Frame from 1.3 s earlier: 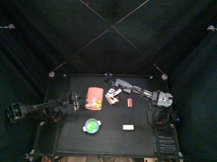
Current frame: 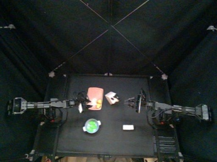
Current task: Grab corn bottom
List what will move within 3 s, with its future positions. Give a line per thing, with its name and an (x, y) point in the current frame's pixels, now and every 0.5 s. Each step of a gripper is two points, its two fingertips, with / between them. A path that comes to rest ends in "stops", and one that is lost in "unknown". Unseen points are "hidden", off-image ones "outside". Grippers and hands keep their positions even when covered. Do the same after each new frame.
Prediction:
robot's left gripper: (91, 101)/(93, 108) (94, 105)/(97, 110) (96, 106)/(101, 110) (96, 105)/(102, 109) (96, 104)/(102, 108) (96, 103)/(102, 107) (97, 104)/(102, 107)
robot's right gripper: (125, 104)/(126, 100) (128, 108)/(128, 103) (131, 108)/(131, 104) (131, 108)/(131, 104) stops

